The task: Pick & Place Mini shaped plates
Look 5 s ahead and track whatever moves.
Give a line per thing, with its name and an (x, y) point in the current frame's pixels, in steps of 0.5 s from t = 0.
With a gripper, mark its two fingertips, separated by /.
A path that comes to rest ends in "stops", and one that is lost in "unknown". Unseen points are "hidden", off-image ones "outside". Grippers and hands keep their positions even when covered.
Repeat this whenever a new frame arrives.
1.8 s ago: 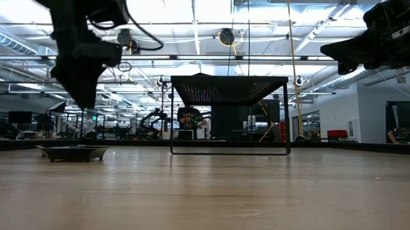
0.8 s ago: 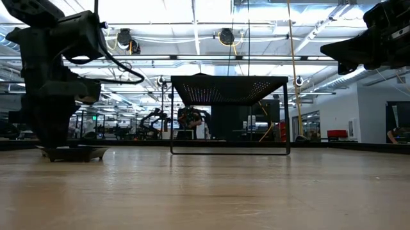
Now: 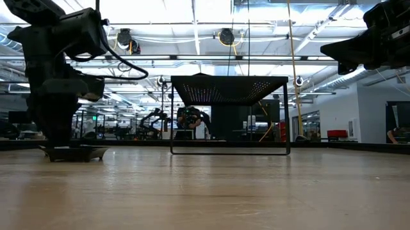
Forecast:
small dark footed plate: (68, 151) (68, 151) (68, 151) (77, 145) (86, 138) (104, 122) (155, 65) (193, 24) (195, 42) (198, 54) (200, 65)
robot's left gripper: (64, 151)/(67, 150) (66, 150)/(70, 150) (66, 150)/(69, 150) (67, 150)/(68, 150) (71, 148)/(71, 148) (108, 117)/(108, 117) (152, 59)/(152, 59) (186, 22)/(186, 22) (194, 48)/(195, 47) (195, 57)/(195, 57) (194, 60)/(195, 60)

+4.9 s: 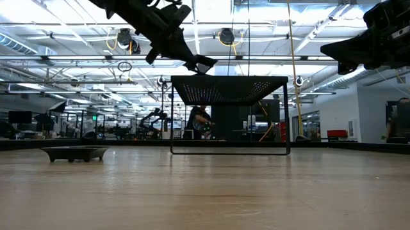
small dark footed plate: (201, 64) (197, 69) (197, 74) (193, 69) (193, 72) (195, 72) (196, 72) (200, 71) (201, 74) (205, 75) (209, 74)
black perforated metal rack: (230, 114) (230, 114) (230, 114) (230, 114) (230, 114) (230, 114) (230, 114) (230, 114) (230, 114) (234, 113) (241, 113)
robot's left gripper: (194, 60)/(194, 60) (192, 61)/(193, 61) (193, 61)/(193, 61) (181, 73)/(183, 72) (185, 66)/(186, 66) (177, 65)/(177, 65) (177, 76)/(177, 76) (187, 70)/(187, 70) (178, 79)/(179, 79) (164, 94)/(165, 93) (111, 97)/(112, 96)

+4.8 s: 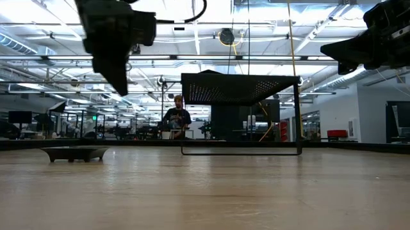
small dark footed plate: (75, 153) (75, 153) (78, 154) (83, 154) (85, 154) (91, 144) (113, 96) (148, 53) (198, 27) (209, 46) (206, 66)
robot's left gripper: (128, 97)/(129, 96) (58, 132)/(63, 130) (51, 148)/(65, 146) (65, 149)/(80, 145) (65, 157)/(80, 155) (75, 155)/(77, 155) (104, 107)/(105, 107) (142, 39)/(142, 38) (194, 28)/(194, 28) (202, 59)/(202, 59) (201, 63)/(201, 63)

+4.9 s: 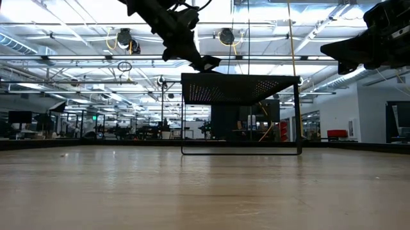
small dark footed plate: (206, 64) (207, 72) stops
robot's left gripper: (201, 63)/(201, 63) (202, 62)/(203, 61) (193, 54)/(194, 53) outside (106, 38)/(106, 38) (102, 54)/(101, 53) (101, 65)/(100, 65) (102, 71)/(101, 70) stops

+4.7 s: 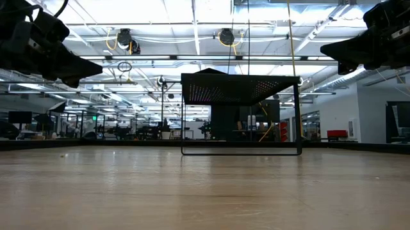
robot's right gripper: (324, 55)/(324, 55) (324, 54)/(324, 54) (325, 44)/(325, 44) outside outside outside outside outside (389, 123)/(390, 123) (375, 126)/(379, 128) outside

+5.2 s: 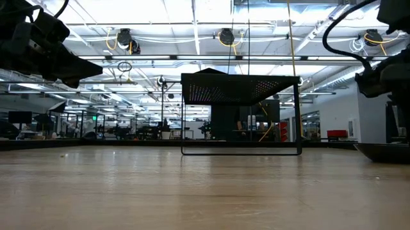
dark rounded plate: (392, 153) (392, 142) (368, 124) (324, 75) (265, 33) (261, 47) (258, 62) (256, 73) stops
robot's right gripper: outside outside (378, 113)/(378, 113) (329, 43)/(329, 43) (280, 38)/(280, 38) (272, 69)/(272, 69) (272, 62)/(274, 66) outside outside outside outside

